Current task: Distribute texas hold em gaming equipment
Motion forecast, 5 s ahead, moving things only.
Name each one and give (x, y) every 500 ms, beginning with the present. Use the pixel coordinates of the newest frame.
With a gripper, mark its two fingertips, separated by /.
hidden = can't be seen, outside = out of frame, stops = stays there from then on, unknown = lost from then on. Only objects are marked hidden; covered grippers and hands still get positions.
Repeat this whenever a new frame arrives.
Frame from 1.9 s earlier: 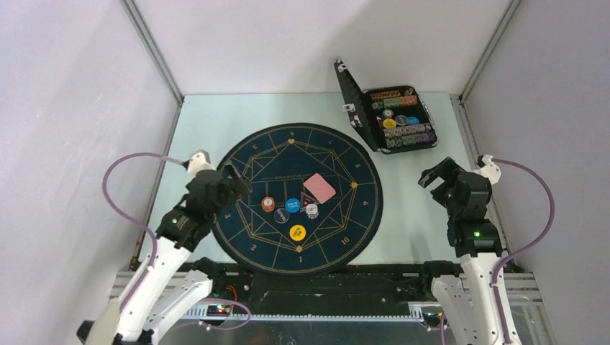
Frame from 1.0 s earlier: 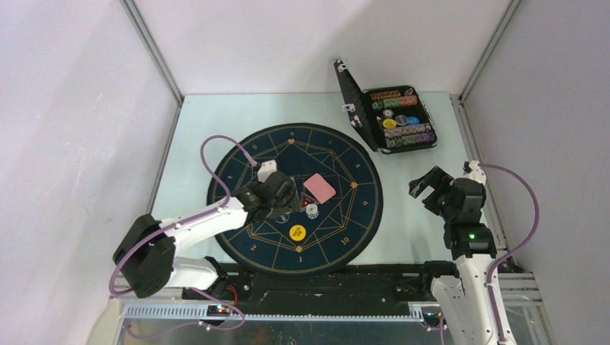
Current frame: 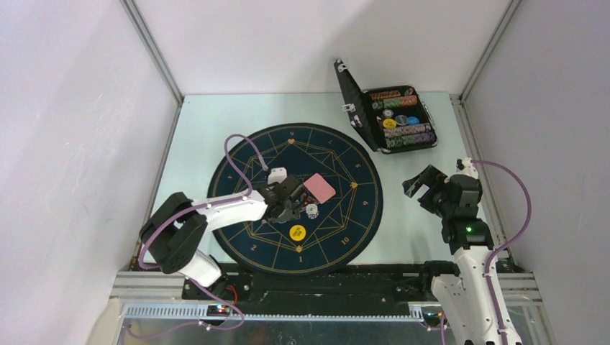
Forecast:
clear dealer button: (281, 215) (282, 216) (283, 216) (282, 223) (268, 229) (265, 232) (264, 233) (264, 230) (253, 212) (247, 172) (253, 166)
left gripper: (297, 204)/(278, 223) (295, 210)/(278, 222) (294, 214)/(277, 222) (292, 223)/(277, 229) (278, 229)/(262, 233) (275, 232)/(258, 236) (275, 232)/(257, 237) (275, 230)/(257, 235) (263, 211)/(246, 218) (255, 169)/(240, 176) (262, 162)/(241, 171)

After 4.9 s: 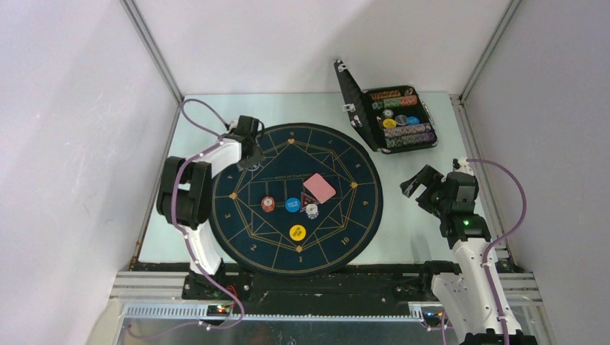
left gripper: (261, 162)/(242, 170) (276, 159)/(247, 178) (306, 156)/(300, 185) (310, 147)/(307, 169) (303, 173)/(301, 192) (299, 191)/(298, 207) (297, 195)/(296, 213) (296, 196)/(295, 214) (296, 196)/(295, 213) (296, 194)/(295, 209) (296, 190)/(295, 204)
right gripper: (401, 193)/(417, 204) (401, 193)/(417, 204) (403, 193)/(418, 204) (409, 193)/(424, 204) (415, 193)/(429, 204) stops

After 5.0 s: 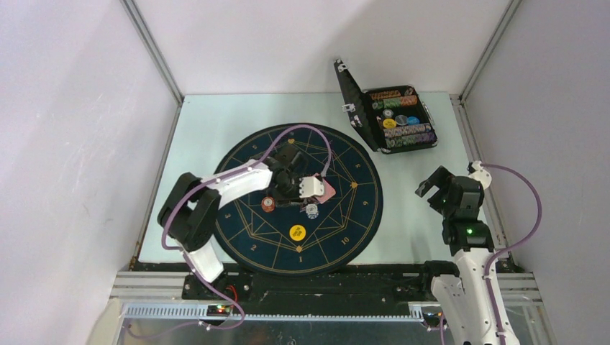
blue small blind button: hidden hidden hidden (332, 145) (330, 156) stops
left gripper: (295, 190)/(295, 204) (306, 139)/(313, 145) (318, 118)/(330, 119) (325, 144)/(339, 144) (320, 155)/(340, 155) (312, 143)/(342, 142) (283, 148)/(298, 174) (239, 171)/(255, 201) (223, 180)/(242, 208) (217, 183)/(238, 211) (212, 185)/(234, 213)
right gripper: (417, 193)/(430, 204) (415, 195)/(429, 207) (410, 199)/(424, 211) (402, 202)/(418, 214) (402, 202)/(418, 214) (403, 201)/(420, 214) (366, 193)/(372, 219) (302, 201)/(312, 225) (288, 209)/(297, 231) (292, 217)/(297, 237) (297, 224)/(298, 244)

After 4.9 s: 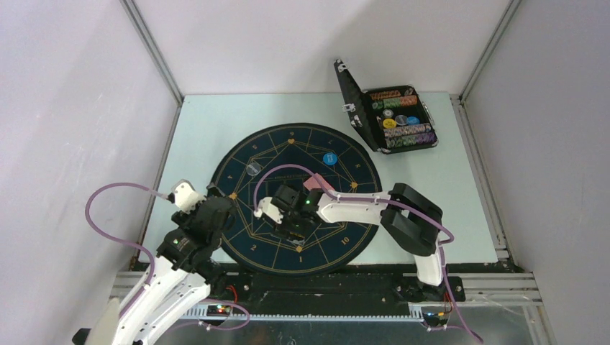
left gripper: (212, 185)/(234, 213) (212, 185)/(234, 213) (212, 185)/(235, 212) (213, 183)/(236, 212) (217, 181)/(239, 210) (218, 180)/(240, 210) (231, 179)/(251, 210) (251, 191)/(272, 204) (255, 203)/(284, 200) (253, 204)/(282, 202) (255, 205)/(279, 203)
right gripper: (296, 223)/(297, 243) (302, 232)/(302, 249) (316, 234)/(316, 250) (334, 207)/(342, 224) (330, 209)/(337, 225) (329, 198)/(334, 221) (339, 182)/(342, 210) (349, 180)/(351, 210) (355, 184)/(357, 213) stops

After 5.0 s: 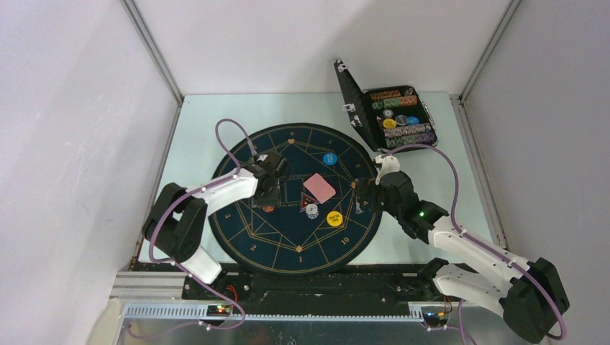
red poker chip: (268, 203) (268, 203) (268, 203) (268, 202) (267, 199) (251, 183) (230, 166) (229, 176) (229, 180) hidden hidden
left gripper: (255, 205)/(279, 203) (255, 205)/(279, 203) (253, 205)/(283, 202) (256, 203)/(280, 201) (257, 199)/(278, 198) (242, 185)/(261, 181) (220, 170)/(238, 162) (219, 178)/(237, 171) (215, 182)/(243, 172) (221, 188)/(249, 173) (244, 195)/(278, 189)

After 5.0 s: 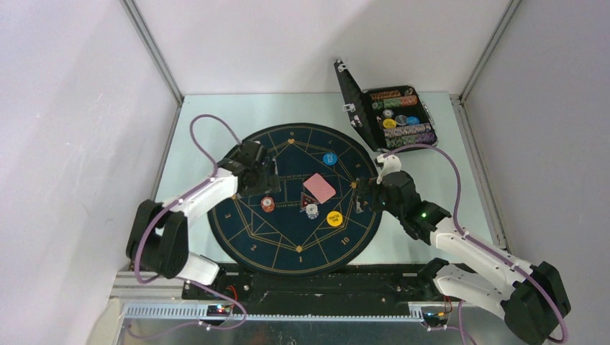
red poker chip: (268, 204) (268, 204) (267, 203) (266, 203) (266, 202) (266, 202) (265, 202) (265, 202) (265, 201) (240, 186) (223, 172)
left gripper: (244, 194)/(278, 189) (248, 197)/(276, 193) (252, 199)/(274, 196) (254, 200)/(274, 197) (248, 197)/(279, 194) (248, 199)/(279, 197) (252, 201)/(275, 198) (255, 201)/(273, 198) (255, 199)/(272, 197) (231, 186)/(246, 180) (214, 175)/(228, 166)

